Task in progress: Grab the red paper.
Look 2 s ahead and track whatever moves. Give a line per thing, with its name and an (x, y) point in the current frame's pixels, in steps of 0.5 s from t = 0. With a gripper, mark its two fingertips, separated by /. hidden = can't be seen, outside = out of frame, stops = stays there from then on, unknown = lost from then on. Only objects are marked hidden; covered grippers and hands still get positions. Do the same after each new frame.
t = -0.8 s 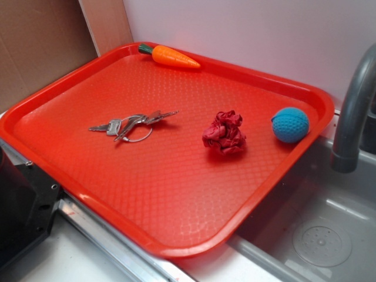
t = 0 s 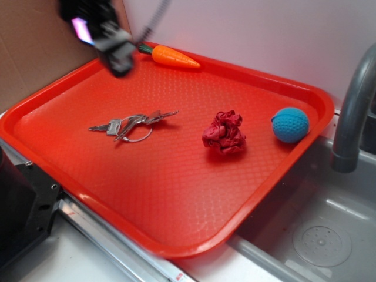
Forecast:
crumpled red paper: (224, 133) (225, 133) (229, 133) (214, 118) (116, 50)
robot's right gripper: (99, 45)/(124, 67) (189, 98)/(206, 125) (233, 127)/(251, 153) (227, 126)/(244, 147) (120, 50)/(141, 62)

